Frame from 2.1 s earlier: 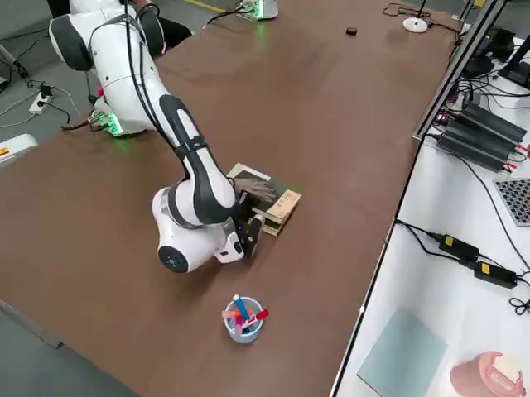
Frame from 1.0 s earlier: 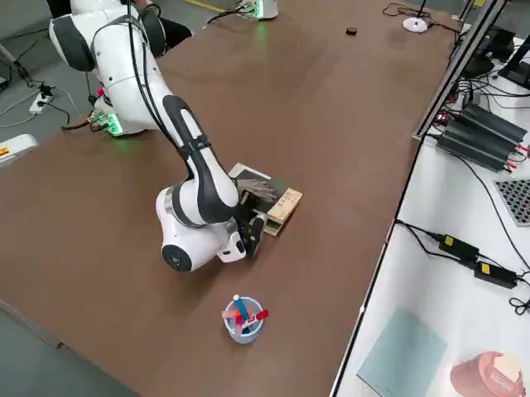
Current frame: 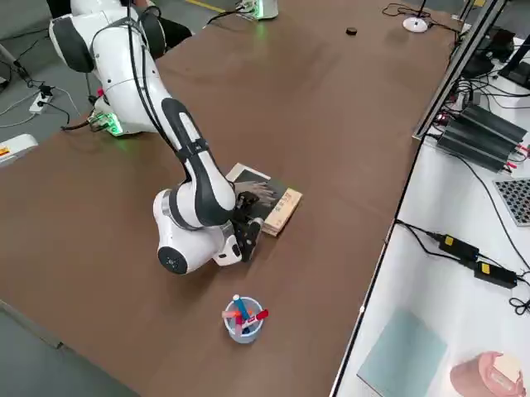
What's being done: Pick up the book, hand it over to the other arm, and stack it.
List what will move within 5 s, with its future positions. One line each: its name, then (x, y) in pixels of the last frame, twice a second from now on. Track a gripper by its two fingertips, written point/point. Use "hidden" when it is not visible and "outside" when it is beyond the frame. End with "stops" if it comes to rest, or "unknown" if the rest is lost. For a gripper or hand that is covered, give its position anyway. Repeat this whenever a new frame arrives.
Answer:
robot's right gripper: (251, 215)/(257, 198) (249, 220)/(256, 198) (244, 227)/(253, 202) (242, 226)/(251, 201) (236, 225)/(243, 197) (235, 225)/(241, 193) (254, 219)/(262, 187) (265, 205)/(276, 175) (268, 192)/(281, 164) stops

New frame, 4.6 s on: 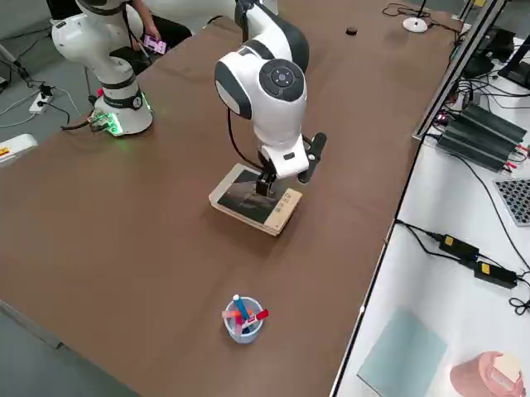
robot's right gripper: (267, 190)/(280, 162) (267, 189)/(280, 161) (267, 188)/(280, 160) (268, 187)/(281, 159) (269, 187)/(283, 160) (281, 165)/(297, 141) (285, 143)/(305, 122) (284, 124)/(305, 104) (271, 105)/(293, 87) (262, 94)/(283, 75) (260, 67)/(282, 50)

